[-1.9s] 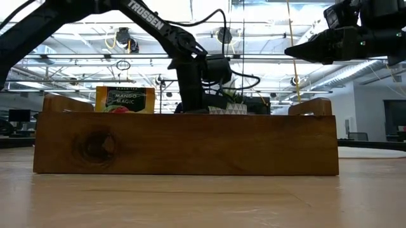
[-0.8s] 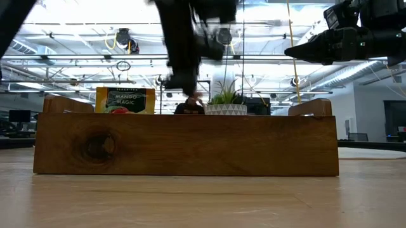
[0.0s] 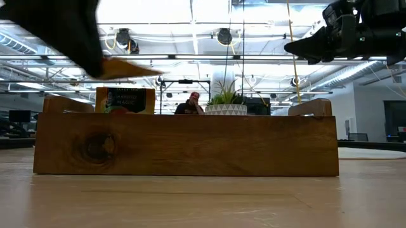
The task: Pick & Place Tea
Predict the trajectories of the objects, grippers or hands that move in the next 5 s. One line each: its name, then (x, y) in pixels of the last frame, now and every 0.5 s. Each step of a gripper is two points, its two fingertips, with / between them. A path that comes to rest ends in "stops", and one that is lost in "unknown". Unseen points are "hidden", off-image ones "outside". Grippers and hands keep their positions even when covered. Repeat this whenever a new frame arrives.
wooden box: (186, 141) (184, 141) (178, 141) (172, 141) (170, 141) (170, 141) (176, 141) (189, 141) (195, 141) (195, 141) (200, 141)
orange mango tea packet: (125, 120) (124, 128) (120, 131) (117, 132) (116, 132) (116, 131) (121, 128) (132, 125) (136, 124) stops
orange mango tea packet: (128, 68) (123, 92) (117, 111) (111, 122) (109, 125) (110, 126) (114, 127) (125, 125) (129, 124) stops
robot's left gripper: (101, 80)/(100, 80) (98, 95)/(97, 96) (96, 105)/(90, 112) (99, 64)/(85, 76) (112, 73)/(111, 73) (94, 115)/(94, 115) (88, 158)/(88, 158) (118, 144)/(118, 144) (141, 124)/(141, 125) (127, 134)/(127, 135) (146, 135)/(145, 136)

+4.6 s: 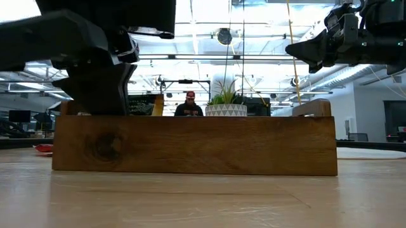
wooden box: (195, 141) (201, 141) (207, 141) stops
orange mango tea packet: (136, 124) (139, 123) (143, 122) stops
robot's left gripper: (129, 136)/(128, 136) (149, 136)/(148, 136) (164, 131)/(162, 132) (159, 83)/(157, 83) (128, 53)/(129, 53) (119, 121)/(131, 119) (112, 138)/(125, 133) (117, 150)/(131, 144) (123, 150)/(129, 147) (131, 133)/(131, 133) (140, 76)/(140, 76)
robot's right gripper: (283, 46)/(283, 46) (283, 47)/(283, 47) (283, 47)/(283, 47) (283, 48)/(283, 48) (283, 60)/(283, 60) (288, 65)/(288, 65) stops

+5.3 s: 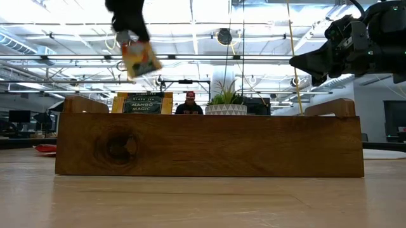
orange mango tea packet: (140, 57) (135, 72) (130, 87) (128, 103) (129, 120) (132, 129) stops
robot's left gripper: (152, 38)/(152, 38) (150, 23)/(150, 23) (157, 46)/(157, 46) (163, 71)/(163, 71) (162, 90)/(162, 90) (171, 90)/(168, 88) (167, 47)/(167, 48) (139, 111)/(147, 106) (126, 133)/(136, 125) (128, 146)/(139, 140) (128, 145)/(138, 140)
robot's right gripper: (289, 65)/(289, 65) (289, 65)/(289, 65) (290, 71)/(290, 71) (290, 72)/(290, 72) (290, 72)/(290, 72) (290, 73)/(290, 73) (291, 75)/(291, 75) (292, 76)/(292, 76) (292, 69)/(292, 69) stops

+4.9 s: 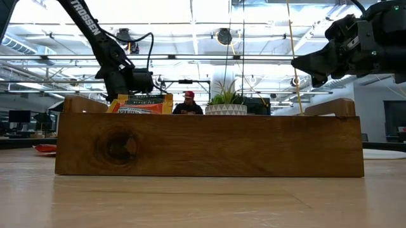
wooden box: (209, 141) (209, 141) (209, 141) (209, 141) (209, 141) (209, 141) (204, 141) (202, 141) stops
orange mango tea packet: hidden hidden hidden hidden hidden (147, 43) (131, 71) (135, 48) (126, 73) (124, 91) (118, 119)
robot's left gripper: (129, 146)/(139, 141) (131, 137)/(139, 134) (132, 151)/(139, 147) (130, 150)/(130, 150) (140, 105)/(140, 105) (143, 39)/(143, 39) (119, 70)/(119, 70) (127, 40)/(127, 40) (118, 62)/(118, 62) (121, 70)/(121, 70) (110, 99)/(109, 100)

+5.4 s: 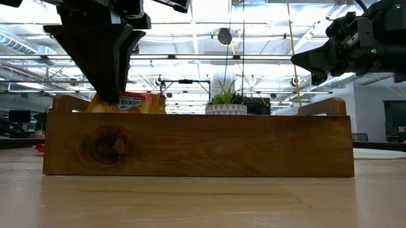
robot's left gripper: (115, 97)/(108, 102) (153, 41)/(140, 43) outside (122, 20)/(117, 10) (116, 53)/(113, 45) (116, 58)/(115, 51) stops
robot's right gripper: (291, 63)/(291, 63) (291, 63)/(291, 63) (292, 73)/(292, 73) (296, 72)/(296, 72) (291, 65)/(291, 65) (264, 71)/(264, 71) (232, 125)/(232, 127) (237, 138)/(240, 145) (231, 134)/(232, 145) (228, 115)/(225, 128) (218, 135)/(218, 136)

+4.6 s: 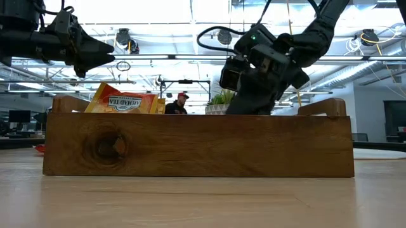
robot's right gripper: (223, 118)/(220, 129) (220, 136)/(219, 136) (222, 158)/(221, 157) (226, 163)/(226, 163) (212, 116)/(212, 116) (211, 147)/(211, 141) (218, 156)/(218, 153) (210, 142)/(210, 142) (206, 152)/(208, 148) (210, 159)/(210, 158) (206, 123)/(206, 123)

